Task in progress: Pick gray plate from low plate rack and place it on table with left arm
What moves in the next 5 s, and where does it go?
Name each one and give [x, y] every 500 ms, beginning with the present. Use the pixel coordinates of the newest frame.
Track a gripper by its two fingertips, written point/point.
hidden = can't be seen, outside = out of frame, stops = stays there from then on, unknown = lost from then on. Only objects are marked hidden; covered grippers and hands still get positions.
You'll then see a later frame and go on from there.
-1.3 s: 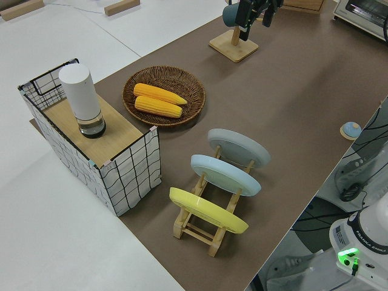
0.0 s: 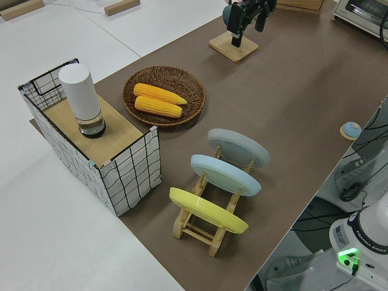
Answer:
gray plate: [239, 149] [239, 149] [239, 149] [239, 149] [239, 149] [239, 149] [239, 148] [240, 147] [240, 146] [243, 136] [247, 120]
black robot gripper: [236, 45]/[258, 31] [232, 65]/[255, 49] [228, 84]/[252, 68] [225, 102]/[249, 86] [224, 120]/[246, 105] [223, 138]/[243, 123] [223, 150]/[240, 137] [227, 148]/[238, 138] [231, 145]/[237, 140] [235, 134]/[238, 130] [239, 117]/[242, 113]

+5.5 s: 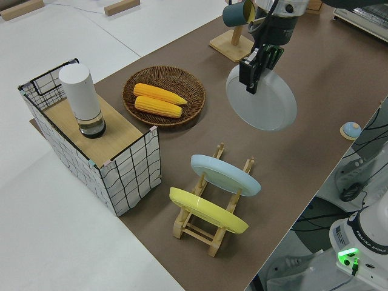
gray plate: [261, 97] [275, 81] [289, 66] [292, 67] [289, 80] [286, 95] [281, 105] [276, 113] [271, 121] [267, 127] [266, 130]
black robot gripper: [252, 93]/[255, 89] [265, 80]/[268, 75] [279, 67]/[281, 62] [282, 69]/[285, 65] [279, 80]/[282, 77] [275, 94]/[278, 90] [271, 103]/[274, 99] [267, 111]/[271, 105] [263, 118]/[268, 112] [252, 121]/[266, 106] [245, 113]/[266, 92]

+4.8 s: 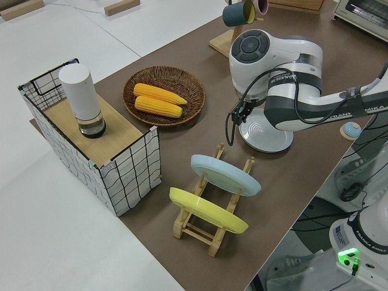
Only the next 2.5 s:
black robot gripper: [244, 121]/[264, 100] [246, 102]/[267, 79] [248, 82]/[270, 58] [250, 70]/[273, 47] [252, 63]/[276, 42] [254, 55]/[278, 38]

